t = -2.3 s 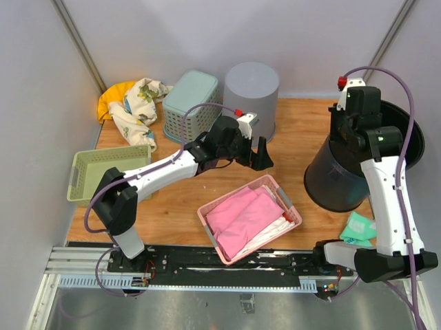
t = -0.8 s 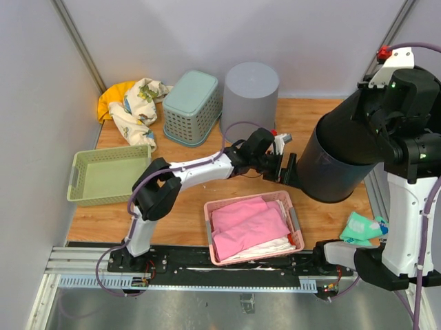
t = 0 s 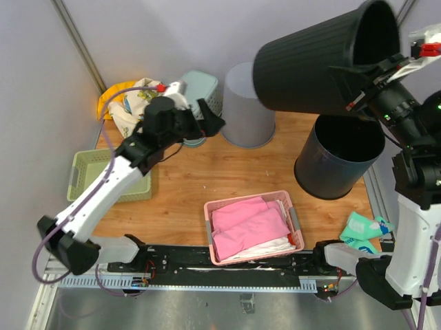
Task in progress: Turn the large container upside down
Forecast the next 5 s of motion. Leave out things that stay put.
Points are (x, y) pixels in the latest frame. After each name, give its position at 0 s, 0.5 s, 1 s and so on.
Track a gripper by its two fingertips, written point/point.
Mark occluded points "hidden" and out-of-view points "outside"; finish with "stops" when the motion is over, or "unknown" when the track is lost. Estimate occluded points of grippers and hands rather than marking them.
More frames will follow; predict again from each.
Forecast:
black ribbed bin: (326, 67) (243, 130) (229, 152) (218, 160) (219, 162) (223, 160) (223, 154) (215, 150) (209, 151) stops
robot's left gripper: (203, 124)/(224, 121) (147, 136)/(165, 123) (161, 151)/(177, 139) (165, 160)/(181, 150) (174, 164)/(188, 155) (181, 162)/(193, 154) (181, 140)/(193, 132) (205, 126)/(212, 124) (217, 135)/(226, 131) (246, 122)/(264, 130) (259, 152)/(278, 161)
robot's right gripper: (329, 65)/(331, 64) (248, 115)/(249, 114) (233, 132)/(234, 132) (237, 145)/(251, 145) (253, 147)/(260, 146) (256, 145)/(259, 145) (259, 140)/(262, 140) (249, 154)/(253, 155) (248, 148)/(264, 148) (312, 138)/(338, 138) (312, 146)/(313, 146)

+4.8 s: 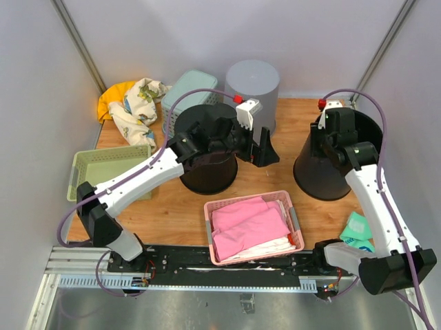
large dark blue bin: (338, 154) (320, 150) (319, 137) (312, 133) (305, 136) (305, 136) (305, 136) (305, 136) (303, 146) (301, 160) (306, 161)
robot's left gripper: (260, 149)/(279, 158) (260, 150)/(280, 157) (259, 144)/(280, 151) (257, 142)/(278, 149) (253, 138)/(273, 143) (264, 122)/(283, 130) (268, 124)/(285, 132) (262, 140)/(279, 146) (250, 123)/(269, 131) (256, 135)/(276, 143) (268, 146)/(278, 151)
robot's right gripper: (312, 148)/(321, 147) (306, 133)/(307, 133) (324, 112)/(324, 113) (337, 115)/(337, 116) (334, 138)/(343, 149) (337, 135)/(350, 147) (324, 114)/(337, 123) (300, 91)/(315, 96) (278, 102)/(291, 105) (278, 115)/(292, 118) (284, 121)/(298, 124)

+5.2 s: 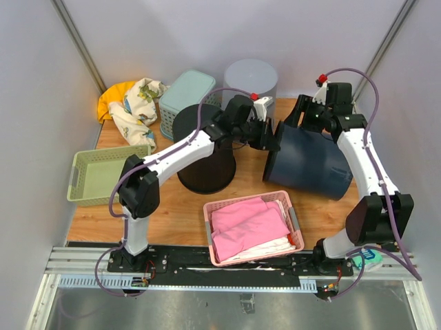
black ribbed bin: (205, 149) (205, 149) (205, 149) (205, 149) (205, 149) (205, 149) (205, 149) (214, 145) (246, 140) (263, 140) (266, 140)
large dark blue bin: (309, 161) (296, 142) (301, 146) (308, 154) (308, 153) (312, 150) (325, 136) (340, 121) stops
grey bin: (249, 101) (247, 98) (247, 97) (247, 96) (247, 96) (247, 96) (247, 96) (248, 96) (249, 93) stops
robot's left gripper: (278, 147)/(279, 147) (279, 127)/(280, 127) (295, 128)/(295, 128) (309, 128)/(323, 144) (256, 107)/(281, 123) (171, 121)/(197, 120) (172, 135)/(196, 132) (180, 131)/(202, 129) (231, 138)/(250, 140) (234, 136)/(253, 142) (157, 149)/(181, 143)
robot's right gripper: (286, 122)/(300, 125) (318, 116)/(334, 122) (333, 160)/(346, 171) (345, 168)/(357, 182) (324, 142)/(340, 148) (255, 175)/(269, 167) (288, 152)/(307, 150) (286, 129)/(304, 128) (296, 141)/(316, 141) (289, 136)/(309, 134) (252, 131)/(270, 125)

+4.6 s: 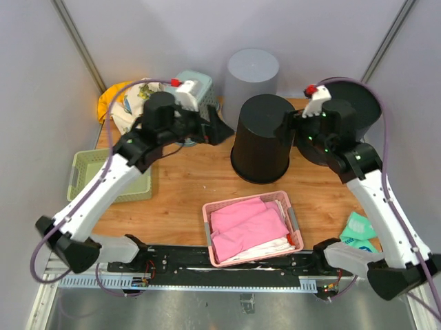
light green perforated basket: (110, 175) (110, 175) (110, 175) (116, 176) (139, 175) (172, 165) (204, 156) (202, 158) (196, 162) (192, 165) (190, 169)
robot's left gripper: (213, 126)/(234, 130) (152, 160)/(175, 153) (145, 169)/(168, 162) (152, 170)/(159, 168) (177, 166)/(178, 165) (207, 141)/(208, 140) (201, 139)/(201, 139) (172, 146)/(171, 145) (166, 169)/(166, 155) (137, 175)/(151, 159) (126, 151)/(145, 141)
robot's right gripper: (275, 131)/(294, 127) (257, 132)/(276, 126) (278, 140)/(298, 135) (281, 139)/(302, 134) (282, 138)/(303, 133) (285, 137)/(306, 132) (285, 137)/(306, 132) (284, 138)/(306, 133) (284, 139)/(306, 134) (286, 138)/(309, 133) (305, 133)/(333, 135)

